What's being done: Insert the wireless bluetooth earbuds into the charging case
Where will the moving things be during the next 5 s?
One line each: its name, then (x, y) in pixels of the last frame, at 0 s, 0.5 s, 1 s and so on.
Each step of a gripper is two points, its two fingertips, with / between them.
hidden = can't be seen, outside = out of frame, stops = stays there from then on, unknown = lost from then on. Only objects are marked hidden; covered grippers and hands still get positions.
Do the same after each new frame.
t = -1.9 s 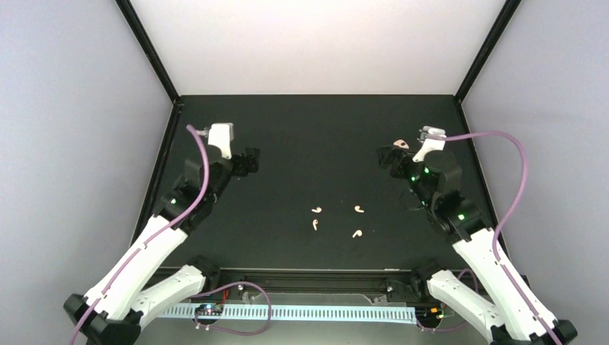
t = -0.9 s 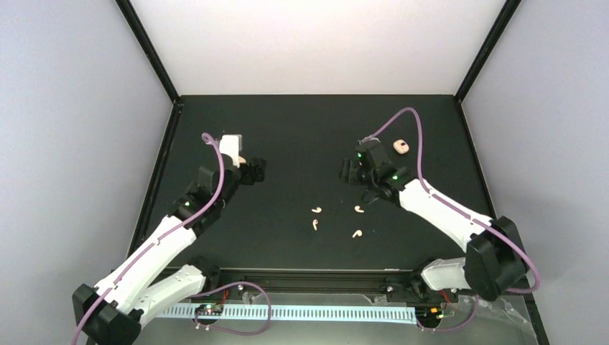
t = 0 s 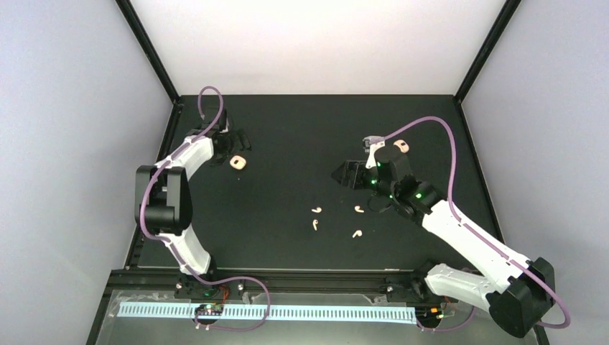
white charging case: (238, 162) (238, 162) (245, 160) hidden (246, 159) (246, 159) (246, 159) (246, 159) (257, 159) (291, 173) (309, 190)
left gripper: (249, 147)/(228, 158) (250, 150)/(229, 160) (263, 157)/(239, 165) (261, 163)/(236, 166) (258, 158)/(235, 160) (257, 159)/(236, 159) (256, 159)/(237, 159) (255, 159)/(237, 159) (264, 158)/(251, 162) (295, 171)/(290, 182) (310, 187)/(307, 199)
right gripper: (332, 173)/(333, 177) (332, 174)/(333, 178) (332, 174)/(333, 178) (334, 175)/(335, 179) (334, 175)/(335, 179) (335, 177)/(336, 180) (335, 178)/(336, 182) (336, 178)/(337, 182) (337, 176)/(338, 179) (333, 178)/(334, 182) (322, 188)/(323, 192)

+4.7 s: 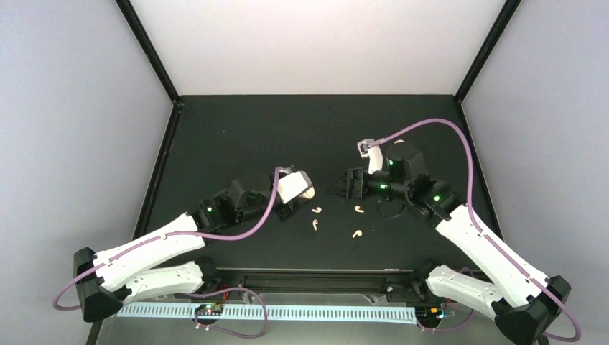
white charging case: (306, 192) (311, 189) (312, 189) (312, 189) (312, 189) (319, 192) (332, 208) (337, 217) stops
left gripper: (308, 188)/(304, 199) (311, 187)/(308, 198) (313, 187)/(310, 199) (313, 188)/(310, 199) (313, 187)/(310, 200) (302, 180)/(307, 219) (318, 199)/(313, 239) (332, 204)/(321, 239) (335, 207)/(329, 233) (335, 210)/(334, 229) (336, 211)/(338, 224)
right gripper: (327, 189)/(328, 193) (317, 188)/(318, 192) (315, 182)/(316, 187) (313, 180)/(314, 185) (312, 180)/(313, 186) (314, 189)/(314, 195) (331, 205)/(328, 213) (339, 212)/(333, 222) stops

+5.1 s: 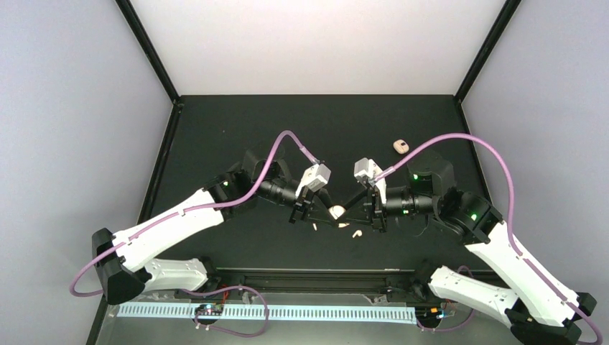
white charging case: (338, 215) (338, 214) (329, 207) (310, 184) (302, 183) (307, 193) (310, 198) (311, 200) (313, 201) (311, 201) (303, 197)
left gripper: (336, 212)/(339, 223) (336, 212)/(339, 223) (326, 203)/(329, 216) (306, 182)/(311, 193) (298, 181)/(304, 190) (303, 191)/(309, 201) (306, 195)/(312, 207) (308, 197)/(313, 208) (308, 198)/(313, 211) (305, 199)/(309, 213) (297, 195)/(304, 209)
right gripper: (341, 210)/(335, 221) (341, 207)/(336, 221) (350, 182)/(343, 209) (345, 165)/(328, 193) (340, 162)/(321, 189) (332, 170)/(315, 198) (328, 173)/(313, 202) (328, 174)/(314, 203) (336, 170)/(317, 196) (343, 170)/(322, 195) (355, 176)/(332, 196)

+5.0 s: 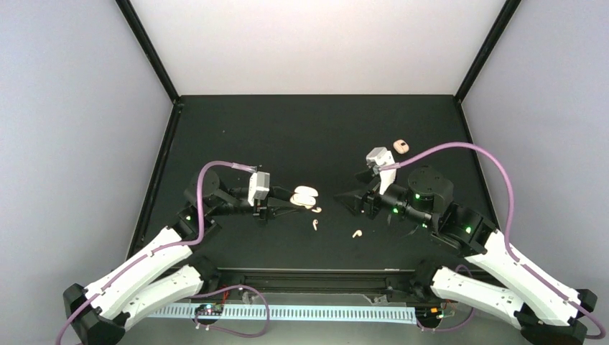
white charging case: (304, 197) (293, 199) (296, 203) (302, 203) (306, 205) (307, 206) (308, 205) (309, 206) (310, 206) (314, 204) (319, 201)
left gripper: (298, 195)/(304, 209) (287, 197)/(294, 210) (290, 200)/(296, 215) (296, 201)/(301, 215) (298, 203)/(306, 218) (300, 203)/(307, 218) (300, 203)/(308, 218) (302, 202)/(309, 219) (303, 200)/(310, 220) (307, 194)/(313, 221) (311, 190)/(318, 219)
right gripper: (355, 175)/(332, 196) (351, 180)/(331, 197) (339, 174)/(327, 199) (323, 183)/(318, 205) (315, 188)/(312, 204) (311, 192)/(310, 202) (310, 193)/(310, 201) (310, 193)/(310, 200) (311, 192)/(310, 199) (315, 189)/(314, 196) (321, 186)/(320, 193)

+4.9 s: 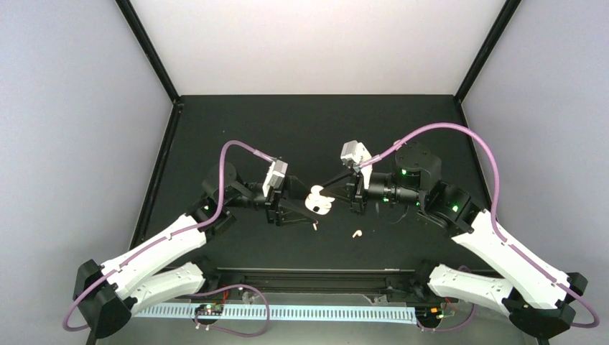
white charging case: (319, 201) (322, 200) (322, 200) (322, 199) (318, 200) (311, 202) (308, 204) (300, 194) (293, 188) (291, 184) (289, 184)
left gripper: (310, 191)/(318, 221) (315, 190)/(321, 210) (315, 191)/(321, 209) (315, 193)/(322, 209) (311, 196)/(317, 211) (304, 199)/(310, 213) (300, 201)/(307, 216) (293, 193)/(300, 205) (287, 189)/(295, 199) (285, 186)/(294, 196) (283, 186)/(292, 195)
right gripper: (321, 186)/(320, 193) (323, 187)/(322, 193) (323, 186)/(322, 192) (323, 185)/(322, 192) (329, 178)/(322, 202) (326, 175)/(318, 202) (325, 174)/(315, 200) (353, 176)/(337, 198) (353, 210)/(349, 222) (357, 221)/(353, 233) (354, 224)/(352, 233)

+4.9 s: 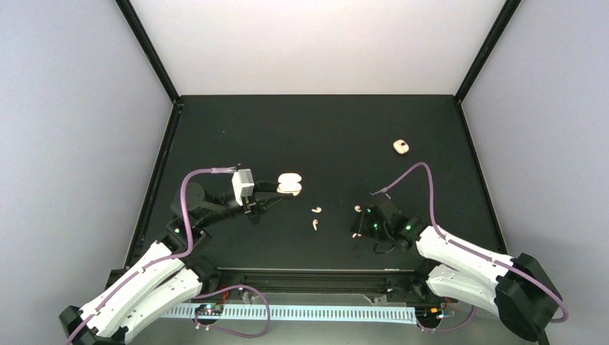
white earbud: (357, 233) (354, 232) (352, 231) (352, 231) (352, 231) (352, 231) (352, 231) (351, 231) (350, 231) (349, 228) (354, 188)
right gripper: (355, 224)/(352, 233) (350, 224)/(353, 231) (345, 224)/(354, 229) (349, 227)/(356, 230) (349, 227)/(356, 229) (348, 227)/(356, 229) (348, 228)/(355, 230) (347, 229)/(354, 230) (346, 229)/(353, 230) (345, 226)/(352, 227) (353, 184)/(356, 188)

